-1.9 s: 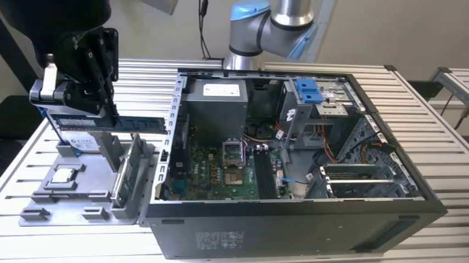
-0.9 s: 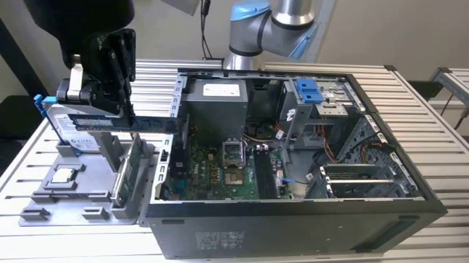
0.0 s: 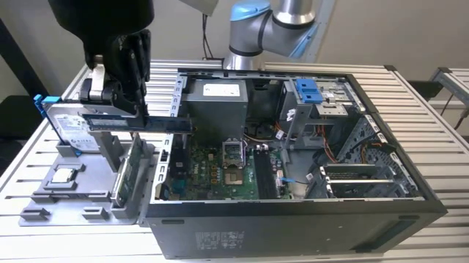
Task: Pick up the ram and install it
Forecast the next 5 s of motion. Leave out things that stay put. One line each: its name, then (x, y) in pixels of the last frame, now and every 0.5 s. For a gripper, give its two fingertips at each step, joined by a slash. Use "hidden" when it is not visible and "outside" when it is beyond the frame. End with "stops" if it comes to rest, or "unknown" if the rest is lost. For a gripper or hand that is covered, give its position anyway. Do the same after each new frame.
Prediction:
RAM stick: (138, 124) (146, 124) (153, 124) (160, 124) (167, 124) (174, 124) (181, 124) (188, 124) (196, 124) (203, 123) (210, 123)
gripper: (142, 123)/(141, 125) (149, 123)/(149, 125) (157, 123)/(156, 125) (163, 123)/(163, 125) (170, 122)/(169, 125) (177, 122)/(177, 125) (183, 122)/(182, 125) (190, 122)/(190, 125) (198, 122)/(198, 125) (204, 122)/(204, 125) (211, 122)/(211, 124)

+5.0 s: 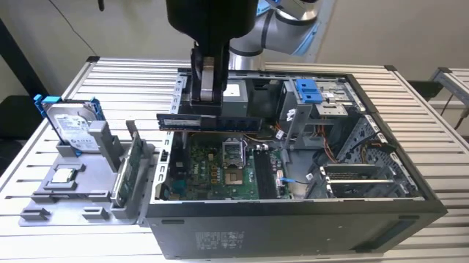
RAM stick: (210, 123) (216, 123) (222, 123) (229, 123) (235, 123) (240, 123) (246, 123) (252, 123) (258, 123) (264, 123) (269, 123)
gripper: (211, 122)/(211, 124) (218, 122)/(218, 124) (224, 122)/(224, 124) (230, 122)/(230, 124) (236, 122)/(236, 124) (242, 122)/(242, 124) (247, 122)/(247, 124) (254, 122)/(254, 124) (259, 122)/(259, 124) (264, 122)/(264, 124) (268, 122)/(269, 124)

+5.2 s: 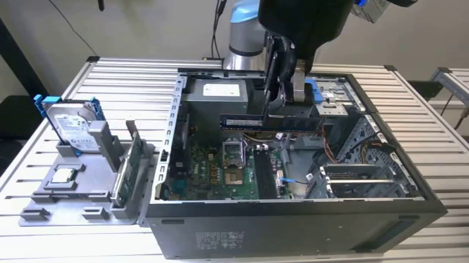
RAM stick: (271, 123) (272, 123) (273, 123) (274, 123) (275, 123) (276, 123) (277, 123) (277, 123) (282, 123) (289, 123) (295, 123)
gripper: (270, 122)/(271, 124) (271, 122)/(272, 124) (272, 122)/(272, 124) (273, 122)/(273, 124) (274, 122)/(274, 124) (275, 122)/(276, 124) (276, 122)/(276, 124) (277, 122)/(277, 124) (278, 121)/(278, 124) (288, 121)/(288, 124) (296, 121)/(296, 123)

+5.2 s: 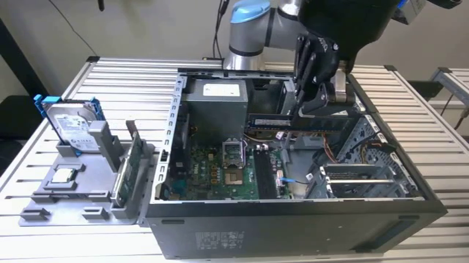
RAM stick: (298, 123) (302, 123) (305, 123) (305, 123) (309, 123) (313, 123) (313, 123) (313, 121) (311, 119) (310, 116) (308, 112)
gripper: (297, 121)/(297, 123) (301, 121)/(302, 123) (304, 121)/(305, 123) (304, 121)/(305, 123) (308, 121)/(308, 123) (311, 121)/(312, 123) (312, 121)/(312, 123) (311, 120)/(312, 122) (310, 117)/(310, 119) (308, 114)/(309, 116) (306, 110)/(307, 112)

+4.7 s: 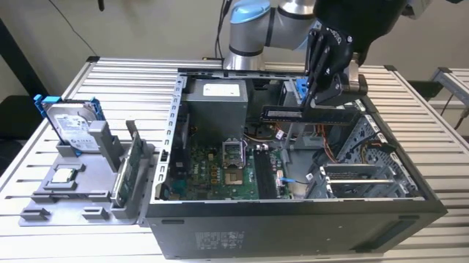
RAM stick: (309, 115) (307, 110) (305, 105) (302, 100) (301, 97) (299, 95) (298, 93) (297, 91) stops
gripper: (308, 112)/(308, 114) (305, 107)/(306, 109) (303, 102)/(303, 104) (300, 97)/(301, 99) (298, 94)/(299, 96) (297, 92)/(298, 94) (296, 90)/(296, 92) (295, 89)/(295, 90) stops

